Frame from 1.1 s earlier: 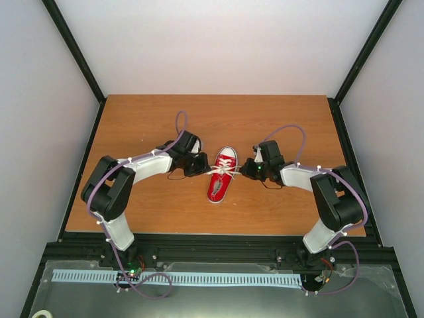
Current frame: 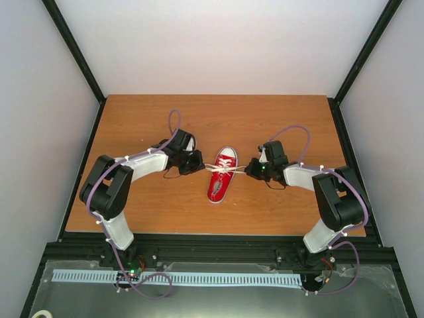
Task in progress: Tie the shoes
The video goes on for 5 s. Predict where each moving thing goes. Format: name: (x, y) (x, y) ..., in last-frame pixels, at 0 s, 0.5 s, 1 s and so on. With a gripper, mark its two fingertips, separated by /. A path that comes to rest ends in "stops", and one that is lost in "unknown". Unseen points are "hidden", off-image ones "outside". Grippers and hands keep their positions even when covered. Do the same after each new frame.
robot's left gripper: (204, 166)/(204, 166) (203, 166)/(203, 166) (194, 156)/(208, 153) (199, 157)/(209, 158) (202, 161)/(210, 162) (204, 163)/(212, 164) (204, 163)/(212, 164) (204, 164)/(212, 164) (208, 168)/(216, 167) (212, 170)/(217, 170) (213, 174)/(213, 174)
robot's right gripper: (246, 170)/(246, 170) (247, 169)/(248, 169) (242, 164)/(254, 167) (228, 168)/(235, 167) (224, 171)/(228, 169) (224, 174)/(228, 172) (225, 174)/(227, 173) (230, 178)/(230, 178) (234, 187)/(235, 187) stops

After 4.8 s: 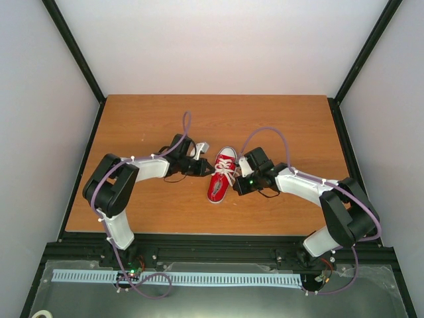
robot's left gripper: (214, 171)/(215, 171) (209, 177)/(209, 177) (196, 183)/(196, 183) (187, 181)/(197, 179) (206, 162)/(214, 159) (210, 164)/(216, 162) (213, 167)/(217, 166) (216, 166)/(216, 166) (208, 169)/(208, 169) (203, 170)/(203, 170) (198, 170)/(198, 170)
robot's right gripper: (234, 188)/(234, 188) (234, 188)/(234, 188) (234, 188)/(234, 188) (231, 187)/(243, 184) (234, 171)/(243, 173) (228, 168)/(234, 170) (228, 170)/(232, 172) (230, 172)/(230, 172) (237, 168)/(238, 168) (242, 172)/(243, 172) (247, 176)/(248, 176)

